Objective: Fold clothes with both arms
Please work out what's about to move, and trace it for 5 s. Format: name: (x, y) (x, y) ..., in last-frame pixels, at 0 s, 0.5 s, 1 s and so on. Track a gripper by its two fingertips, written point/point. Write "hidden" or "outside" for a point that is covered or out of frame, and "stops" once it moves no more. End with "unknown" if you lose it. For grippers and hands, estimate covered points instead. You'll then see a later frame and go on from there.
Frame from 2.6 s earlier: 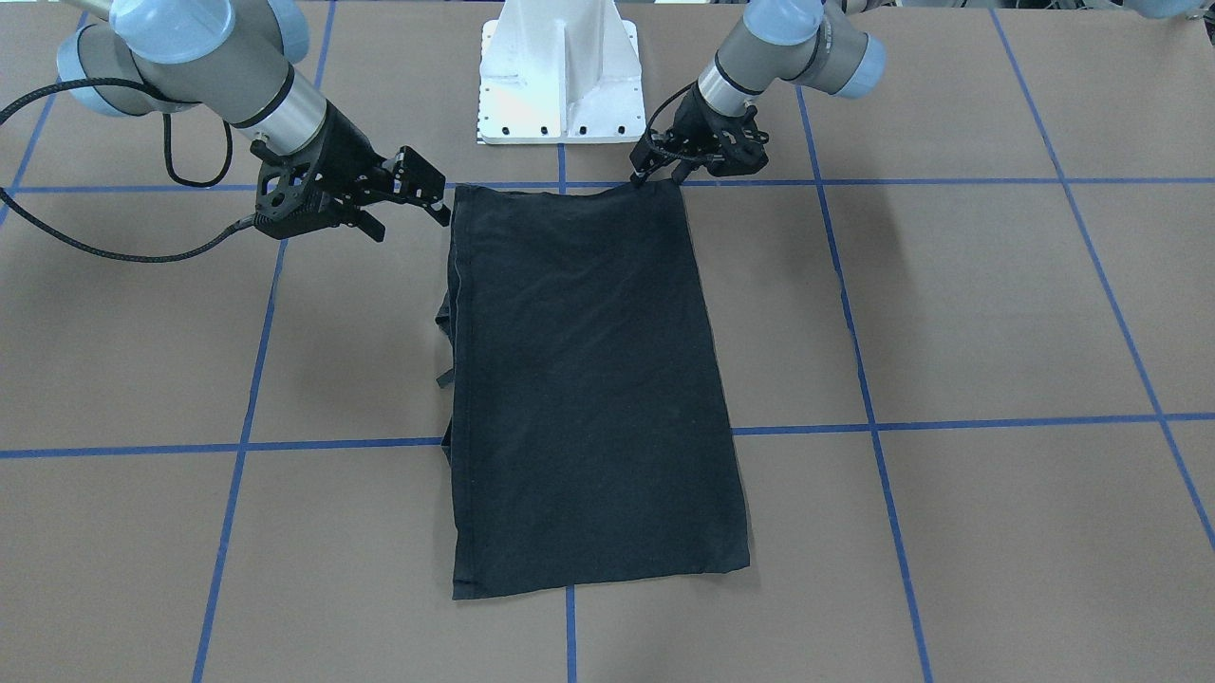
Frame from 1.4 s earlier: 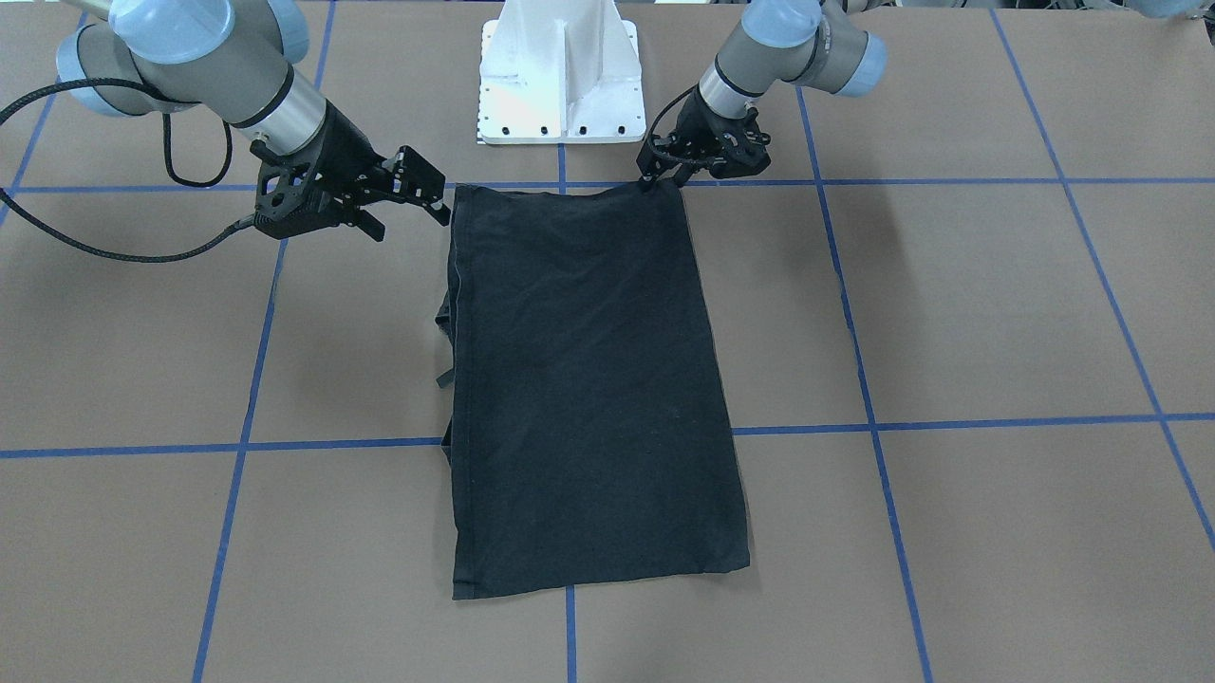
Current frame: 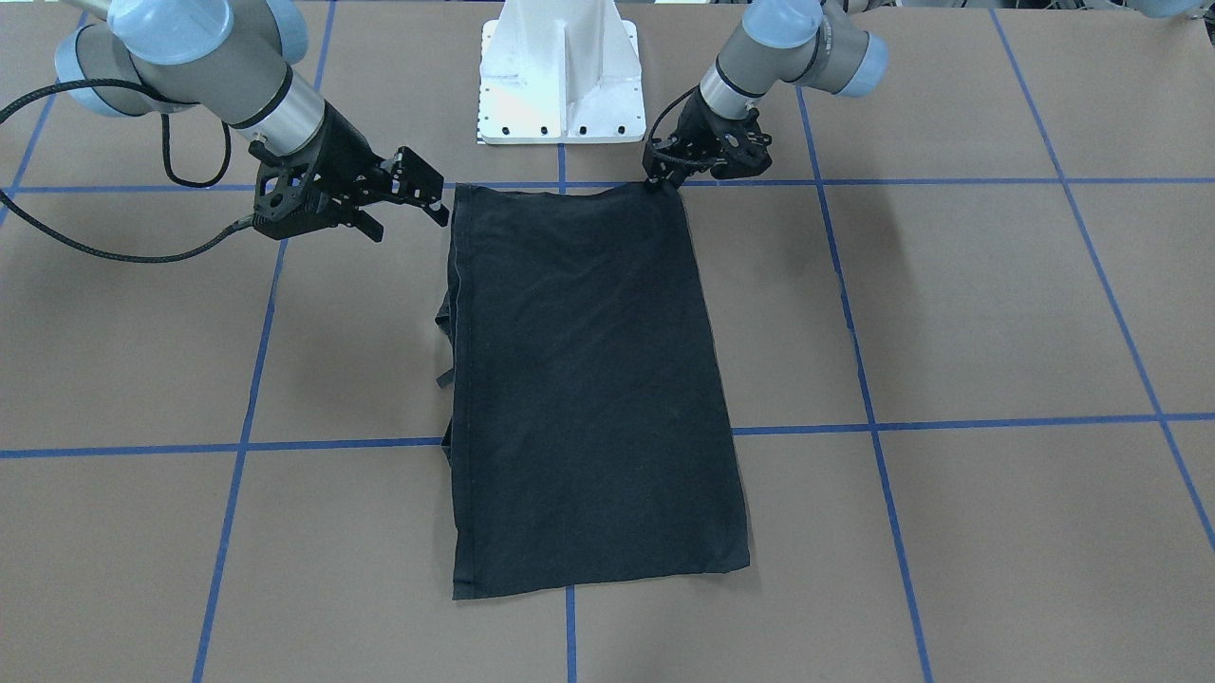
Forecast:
robot's left gripper: (669, 189)/(646, 192) (668, 190)/(649, 192) (655, 188)/(654, 188) (647, 175)/(646, 175) (643, 168)/(643, 168) stops
robot's right gripper: (445, 221)/(385, 236) (444, 221)/(385, 236) (444, 222)/(384, 236) (456, 220)/(399, 226) (489, 212)/(433, 209) (506, 198)/(450, 195) (509, 199)/(454, 195) stops

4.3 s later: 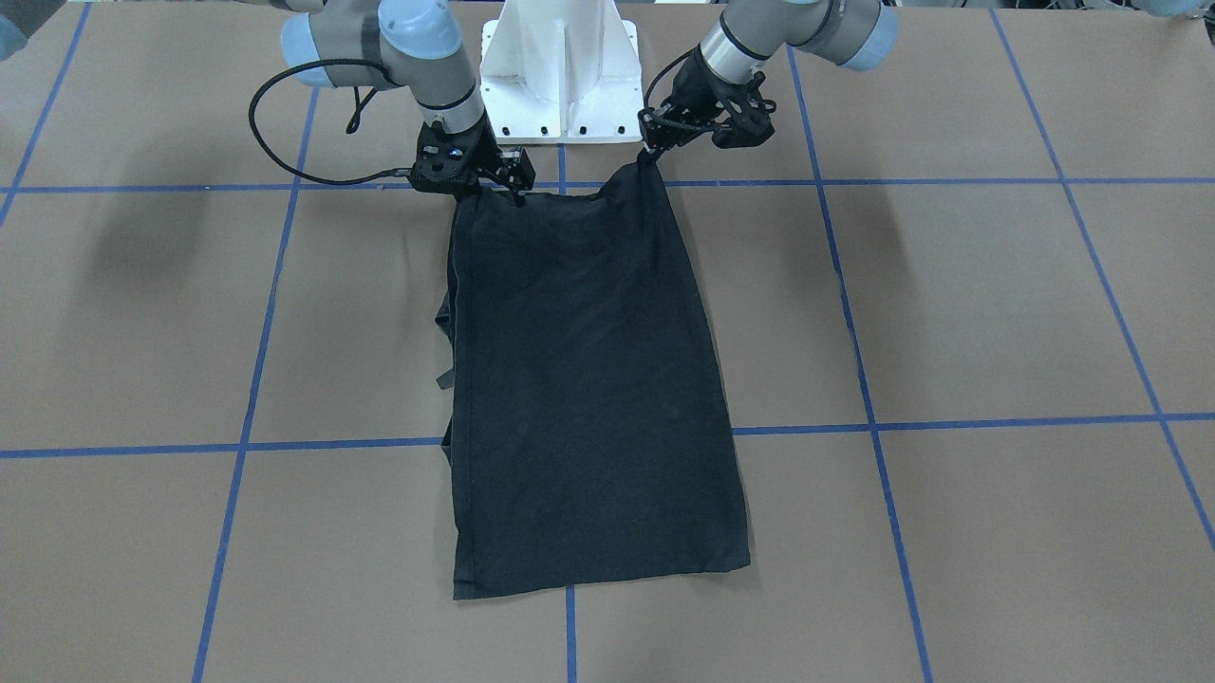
dark folded shirt: (587, 393) (587, 393) (587, 393) (587, 393) (587, 393) (587, 393) (585, 383) (583, 370) (575, 334) (567, 292) (566, 288)
robot's left gripper: (642, 163)/(641, 163) (641, 163)/(641, 163) (641, 163)/(640, 163) (641, 163)/(640, 163) (641, 163)/(640, 163) (641, 161)/(640, 161) (640, 158)/(640, 158) (641, 147)/(640, 147) (634, 123)/(633, 123) (624, 79)/(623, 79) (623, 68)/(623, 68)
robot's right gripper: (519, 204)/(464, 200) (514, 206)/(459, 201) (513, 206)/(458, 201) (512, 206)/(457, 202) (506, 208)/(468, 205) (493, 207)/(487, 206) (496, 199)/(493, 199) (484, 167)/(482, 167) (465, 135)/(463, 135) (460, 105)/(458, 105) (457, 105)/(455, 105)

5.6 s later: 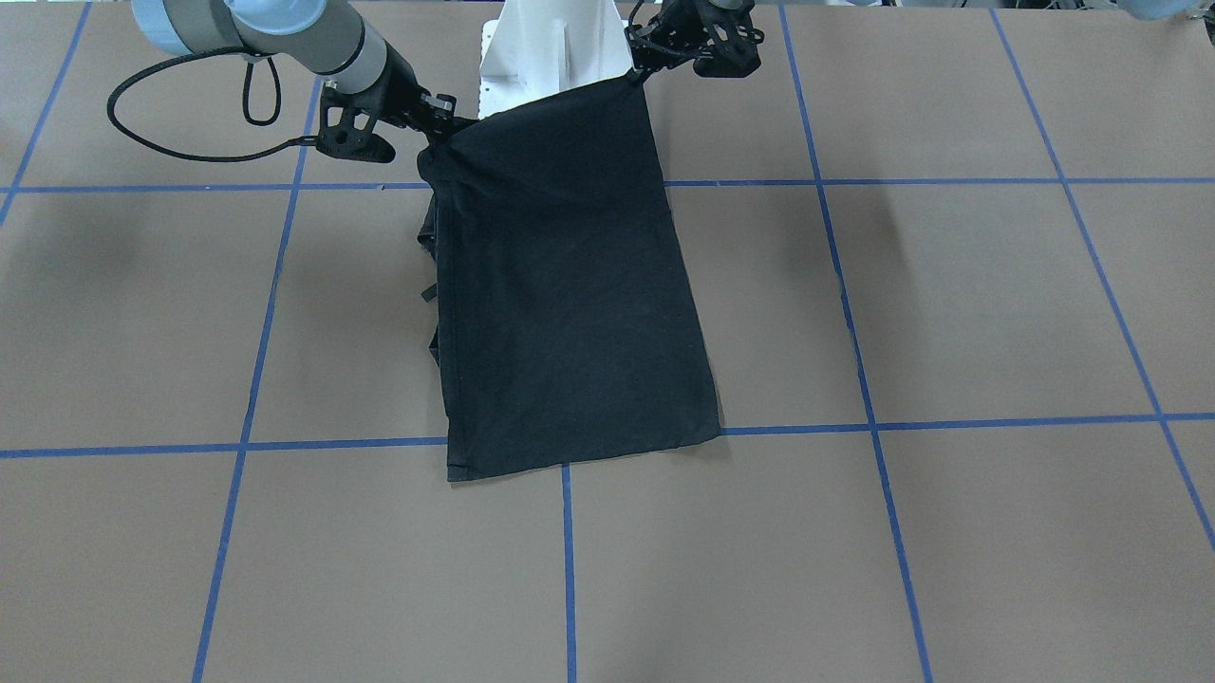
dark folded shirt: (566, 288) (570, 321) (573, 351) (575, 358) (576, 363) stops
robot's left gripper: (634, 100)/(634, 100) (650, 154)/(649, 154) (683, 244)/(682, 244) (711, 311)/(710, 311) (708, 329)/(708, 329) (717, 351)/(716, 351) (718, 377)/(718, 377) (711, 404)/(710, 404) (730, 407)/(699, 418) (774, 414)/(724, 433) (808, 402)/(756, 418)
robot's right gripper: (447, 149)/(444, 149) (453, 196)/(450, 196) (444, 264)/(441, 264) (449, 333)/(447, 333) (472, 356)/(469, 356) (487, 364)/(484, 364) (488, 371)/(485, 371) (482, 385)/(478, 385) (495, 403)/(452, 396) (513, 397)/(448, 388) (524, 380)/(460, 373)

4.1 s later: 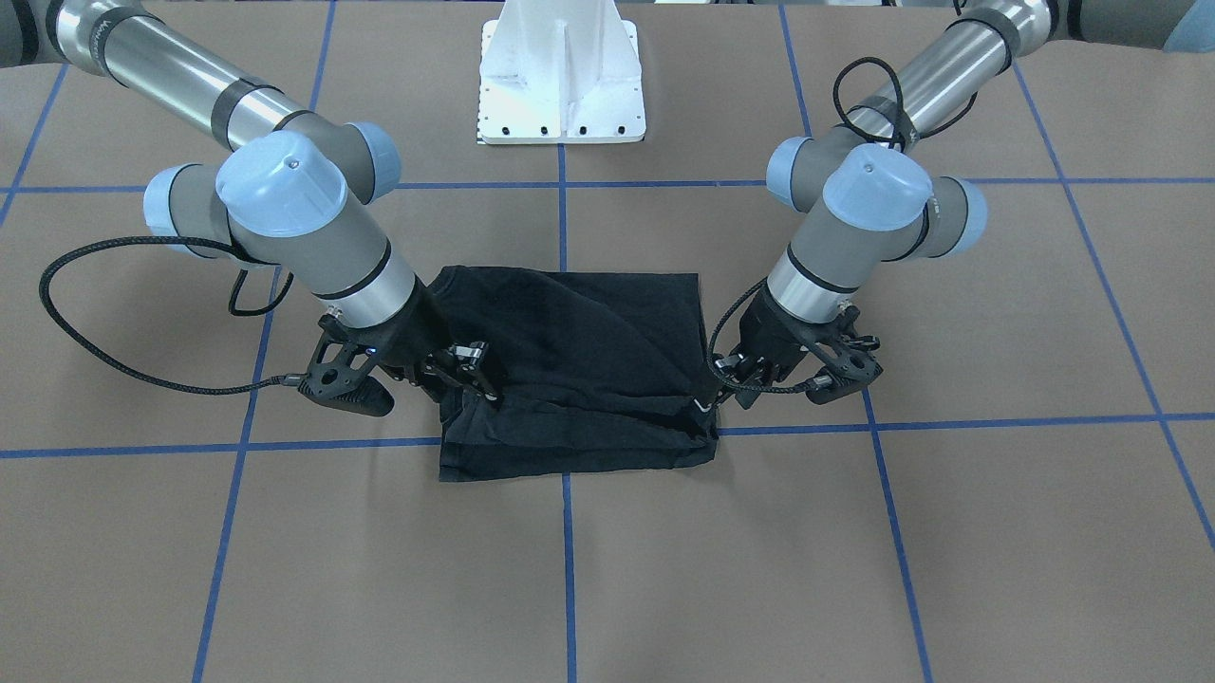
robot's left gripper: (740, 408)/(701, 421) (784, 417)/(733, 436) (812, 396)/(759, 411) (815, 390)/(761, 405) (815, 390)/(761, 406) (816, 390)/(762, 406) (817, 391)/(764, 407) (818, 391)/(764, 407) (818, 390)/(764, 407) (818, 390)/(764, 407) (834, 399)/(778, 412)
robot's right gripper: (500, 405)/(443, 395) (520, 390)/(455, 381) (523, 376)/(459, 370) (520, 365)/(455, 367) (509, 359)/(443, 370) (497, 358)/(436, 373) (495, 360)/(457, 370) (477, 371)/(477, 371) (466, 383)/(466, 383) (457, 396)/(456, 396) (421, 415)/(389, 422)

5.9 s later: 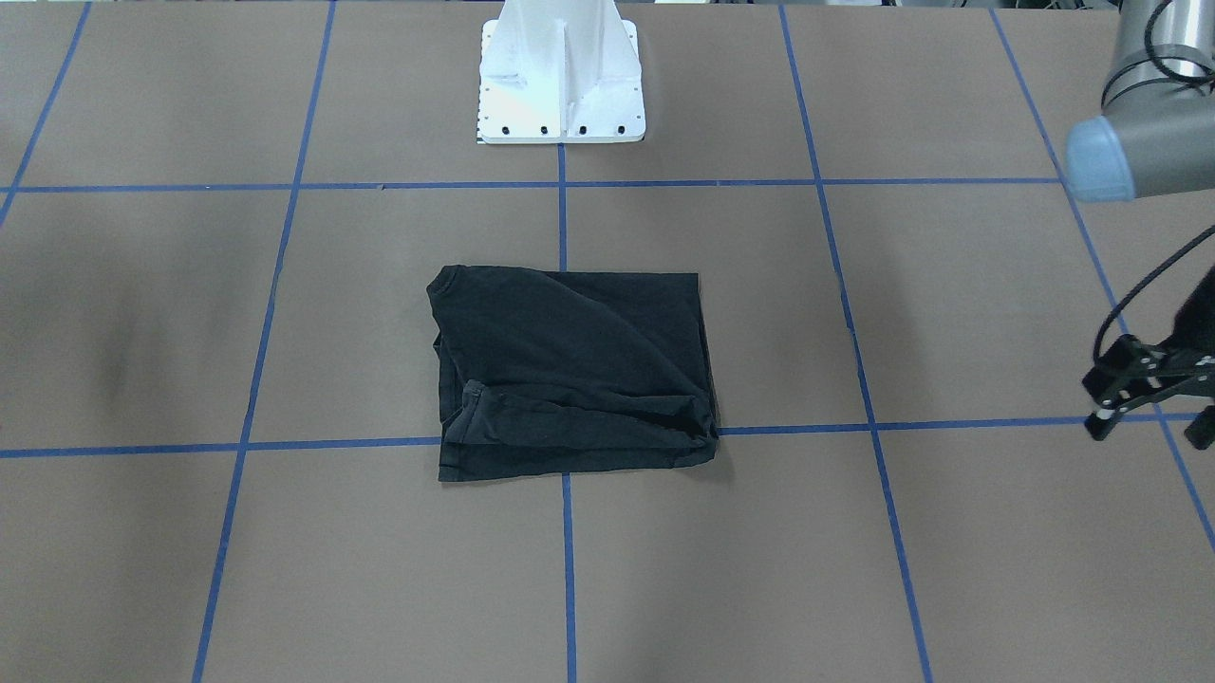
robot's left gripper: (1182, 443)/(1090, 435) outside outside outside outside outside outside outside outside outside outside

